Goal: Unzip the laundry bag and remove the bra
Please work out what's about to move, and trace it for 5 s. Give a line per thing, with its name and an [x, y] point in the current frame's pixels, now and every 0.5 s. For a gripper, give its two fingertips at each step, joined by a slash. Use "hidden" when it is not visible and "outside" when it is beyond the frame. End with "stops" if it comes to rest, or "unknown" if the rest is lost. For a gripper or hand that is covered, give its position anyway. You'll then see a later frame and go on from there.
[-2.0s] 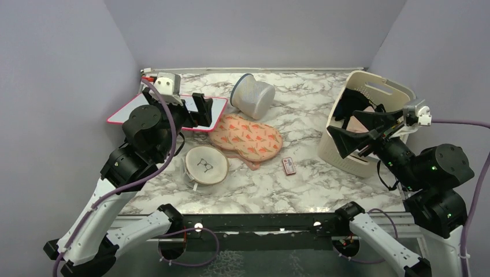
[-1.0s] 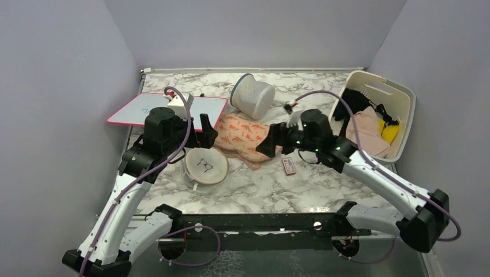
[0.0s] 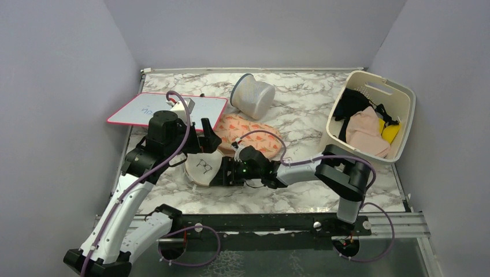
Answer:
white mesh laundry bag with beige trim: [204, 168] [208, 168] [230, 165] [247, 171] [246, 172] [248, 171] [251, 169] [253, 175] [246, 173] stops
robot's left gripper: [198, 138]/[221, 139] [201, 139]/[223, 141] [224, 141]/[240, 157] [245, 169]/[244, 196] [247, 180]/[243, 195] [246, 183]/[245, 186] [250, 173]/[250, 175] [236, 161]/[237, 162] [243, 165]/[244, 166] [247, 165]/[248, 166] [251, 167]/[252, 167]
robot's right gripper: [210, 185]/[221, 185] [221, 180]/[222, 180] [250, 173]/[251, 173] [264, 178]/[264, 177] [264, 179]/[264, 179] [264, 179]/[264, 179] [261, 160]/[273, 154] [277, 136]/[297, 127] [267, 162]/[278, 149] [262, 181]/[265, 160] [251, 177]/[252, 166]

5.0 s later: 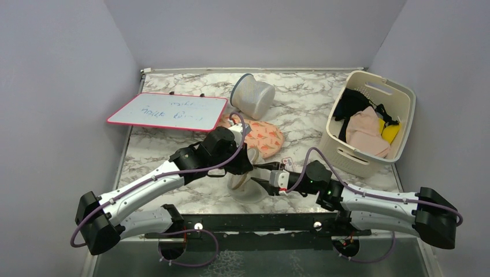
robot's right gripper: [251, 177]/[252, 166] [252, 170]/[255, 161] [254, 166]/[256, 162] [255, 165]/[258, 159] [256, 164]/[259, 157] [260, 160]/[263, 153] [257, 175]/[259, 166] [254, 173]/[257, 165] [255, 169]/[257, 164] stops

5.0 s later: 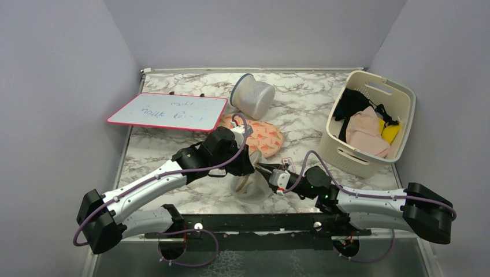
robot's left gripper: [253, 170]/[254, 170] [253, 170]/[254, 170] [253, 170]/[254, 170] [252, 170]/[253, 170] [247, 160]/[248, 161] [242, 166]/[244, 172] [247, 164]/[252, 175] [248, 172]/[250, 175] [248, 172]/[249, 173] [248, 171]/[249, 173] [252, 164]/[258, 172]
robot's right gripper: [255, 167]/[257, 163] [255, 167]/[257, 163] [255, 165]/[256, 162] [255, 164]/[255, 163] [258, 161]/[259, 160] [257, 170]/[257, 169] [253, 173]/[254, 172] [253, 175]/[254, 174] [258, 167]/[258, 167] [265, 161]/[266, 160] [263, 166]/[264, 165]

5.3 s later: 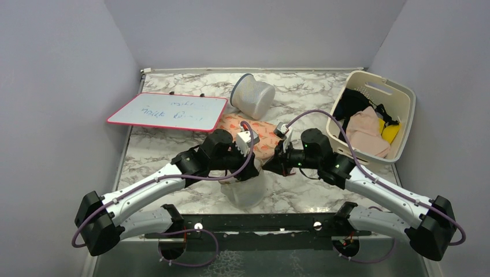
white mesh laundry bag with beige trim: [243, 183] [243, 183] [245, 184] [247, 185] [249, 186] stops
black bra: hidden [247, 181] [247, 182] [249, 185] [251, 186] [253, 186] [255, 185] [253, 186] [255, 188] [257, 189] [253, 185]
robot's left gripper: [255, 168]/[258, 172] [256, 167]/[257, 168] [252, 161]/[253, 163] [254, 161]/[259, 170] [265, 164]/[266, 166] [256, 166]/[256, 167] [258, 170]/[260, 173] [264, 166]/[269, 173] [263, 169]/[264, 171] [254, 165]/[255, 166] [256, 163]/[261, 171]
robot's right gripper: [263, 167]/[263, 166] [264, 167]/[264, 166] [269, 161]/[269, 161] [271, 168]/[271, 167] [270, 169]/[271, 168] [275, 163]/[276, 163] [278, 165]/[278, 165] [274, 172]/[274, 171] [272, 170]/[272, 169] stops

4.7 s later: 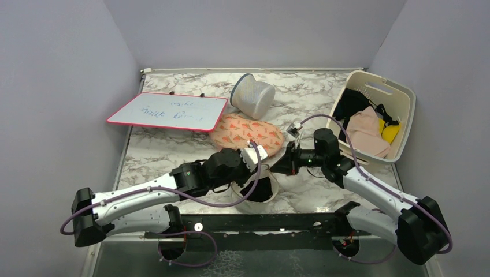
white mesh laundry bag with beige trim: [256, 187] [250, 187] [251, 187] [251, 187] [249, 185] [248, 183] stops
robot's left gripper: [255, 166]/[257, 169] [260, 161]/[265, 170] [260, 167]/[260, 168] [255, 164]/[256, 166] [260, 159]/[261, 160] [253, 150]/[254, 151] [245, 142]/[246, 143] [244, 142]/[245, 143] [239, 139]/[240, 139] [222, 138]/[236, 145] [230, 166]/[245, 174]
robot's right gripper: [270, 169]/[270, 169] [270, 168]/[270, 167] [270, 168]/[271, 167] [264, 166]/[264, 165] [258, 167]/[258, 167] [259, 155]/[268, 148] [265, 162]/[274, 154] [260, 174]/[269, 165] [266, 180]/[270, 177] [268, 173]/[270, 172] [267, 172]/[269, 171]

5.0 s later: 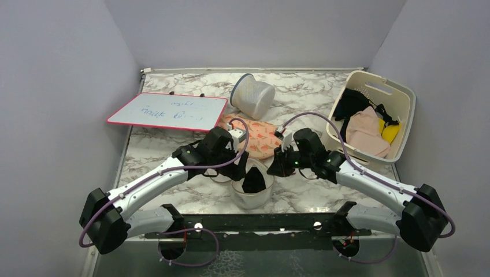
robot's left gripper: [230, 166]/[245, 174] [243, 173]/[245, 173] [241, 165]/[242, 165] [241, 172]/[242, 173] [241, 171]/[242, 172] [243, 167]/[243, 168] stops
robot's right gripper: [267, 172]/[269, 171] [266, 173]/[268, 171] [264, 169]/[265, 168] [261, 172]/[270, 163] [264, 168]/[267, 152] [256, 180]/[255, 172] [247, 177]/[246, 164] [244, 173]/[244, 160] [241, 175]/[241, 163] [245, 163]/[246, 162] [251, 172]/[251, 170]

